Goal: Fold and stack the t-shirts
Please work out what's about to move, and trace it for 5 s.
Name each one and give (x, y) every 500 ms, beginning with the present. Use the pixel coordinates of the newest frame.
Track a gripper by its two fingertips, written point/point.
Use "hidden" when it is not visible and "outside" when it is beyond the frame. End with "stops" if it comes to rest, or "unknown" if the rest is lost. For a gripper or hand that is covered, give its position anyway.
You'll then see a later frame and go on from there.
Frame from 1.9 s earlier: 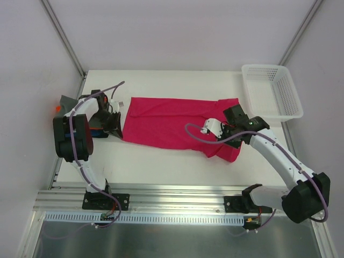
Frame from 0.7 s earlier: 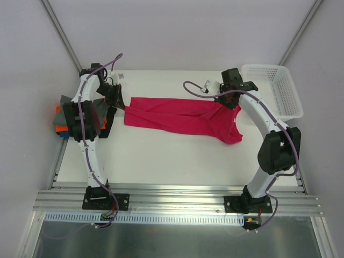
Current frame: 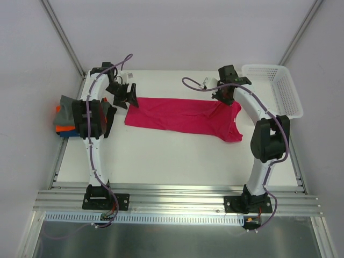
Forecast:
robot's left gripper: (127, 108)/(138, 107) (139, 113)/(149, 112) (141, 115)/(151, 114) (143, 116)/(153, 115) stops
robot's right gripper: (228, 102)/(228, 102) (227, 105)/(229, 101) (230, 114)/(240, 104) (224, 139)/(230, 139) (225, 132)/(231, 133) (226, 136)/(231, 136) (237, 136)/(237, 136) (240, 138)/(245, 139) (223, 121)/(227, 119) (214, 122)/(217, 120) (214, 123)/(214, 123)

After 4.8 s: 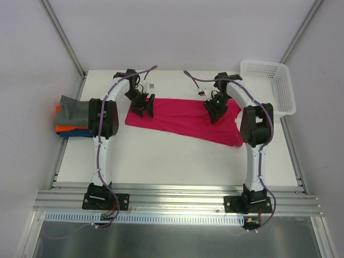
red t-shirt: (187, 119) (187, 119) (185, 117) (185, 118) (185, 118) (184, 117) (183, 117) (180, 120) stops
robot's left gripper: (143, 117)/(153, 117) (143, 117)/(153, 117) (143, 117)/(152, 118) (140, 115)/(153, 117) (140, 90)/(154, 92) (142, 101)/(156, 102) (138, 107)/(152, 109) (134, 127)/(149, 129) (139, 121)/(155, 128) (132, 113)/(148, 118) (130, 121)/(146, 125)
robot's right gripper: (213, 123)/(215, 121) (213, 114)/(213, 114) (211, 111)/(214, 108) (219, 105)/(228, 99) (210, 118)/(224, 119) (205, 117)/(218, 118) (205, 114)/(218, 115) (200, 100)/(212, 100) (195, 100)/(207, 100) (204, 114)/(218, 116) (207, 125)/(221, 129)

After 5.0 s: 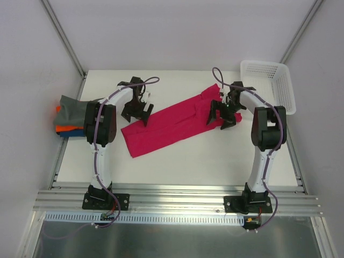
robot's left gripper: (130, 122)/(146, 126) (129, 130)/(145, 134) (139, 153)/(153, 161) (146, 163)/(158, 172) (159, 165)/(170, 178) (161, 162)/(171, 177) (143, 147)/(156, 158) (144, 163)/(157, 165) (148, 169)/(159, 167) (150, 170)/(159, 168) (151, 170)/(158, 169)
robot's right gripper: (207, 124)/(221, 128) (206, 110)/(219, 114) (195, 99)/(207, 102) (187, 96)/(198, 100) (186, 91)/(197, 95) (193, 91)/(204, 94) (201, 125)/(212, 132) (190, 162)/(197, 168) (179, 169)/(185, 173) (184, 178)/(192, 182) (181, 175)/(185, 177)

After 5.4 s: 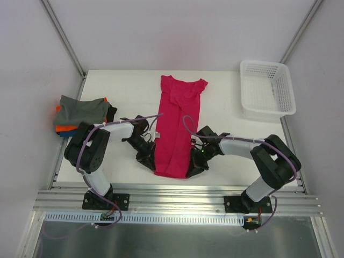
red t-shirt: (179, 125) (180, 118) (180, 113) (180, 110) (180, 109) stops
robot's left gripper: (155, 169)/(156, 169) (158, 158)/(158, 158) (161, 139)/(162, 139) (162, 123)/(162, 123) (163, 115)/(163, 115) (160, 109)/(163, 110) (151, 104)/(165, 109) (160, 122)/(173, 127) (164, 123)/(176, 127) stops
robot's right gripper: (186, 177)/(186, 177) (197, 163)/(197, 163) (196, 134)/(196, 134) (197, 122)/(197, 122) (197, 117)/(197, 117) (195, 113)/(196, 114) (195, 112)/(203, 114) (182, 121)/(190, 122) (180, 113)/(187, 116) (182, 104)/(189, 106) (178, 102)/(186, 103)

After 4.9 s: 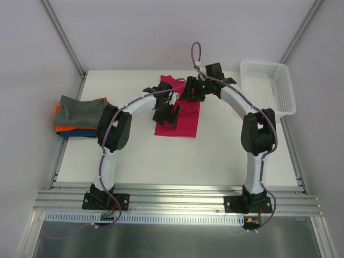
robot's left gripper: (164, 125)/(175, 128) (162, 126)/(173, 129) (158, 125)/(170, 127) (160, 127)/(172, 130) (160, 129)/(172, 132) (160, 132)/(172, 136) (161, 130)/(174, 136) (147, 132)/(160, 133) (152, 136)/(163, 135) (154, 136)/(162, 136) (157, 137)/(160, 137)
robot's right gripper: (179, 100)/(187, 101) (176, 116)/(183, 119) (173, 114)/(179, 118) (177, 118)/(183, 122) (178, 117)/(185, 120) (176, 107)/(183, 110) (196, 102)/(203, 105) (197, 132)/(203, 136) (187, 137)/(192, 140) (190, 139)/(190, 139) (191, 136)/(194, 139)

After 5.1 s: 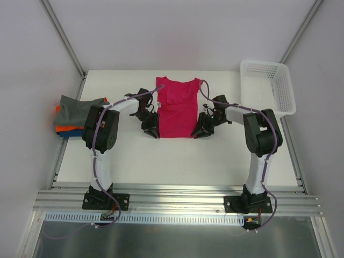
red t-shirt: (178, 108) (177, 110) (179, 114) (178, 116) (178, 114) (177, 111) (175, 108) stops
robot's left gripper: (157, 137)/(160, 137) (158, 141)/(159, 141) (163, 144)/(164, 144) (154, 132)/(155, 133) (163, 105)/(163, 105) (156, 101)/(156, 101) (147, 94)/(161, 95) (145, 96)/(161, 99) (141, 106)/(155, 104) (148, 104)/(160, 100) (164, 114)/(171, 108)
robot's right gripper: (191, 135)/(194, 137) (195, 137)/(195, 137) (199, 139)/(199, 139) (202, 129)/(202, 129) (195, 104)/(195, 104) (193, 97)/(193, 97) (186, 93)/(196, 96) (188, 89)/(199, 91) (183, 101)/(192, 106) (182, 99)/(190, 105) (181, 101)/(190, 107)

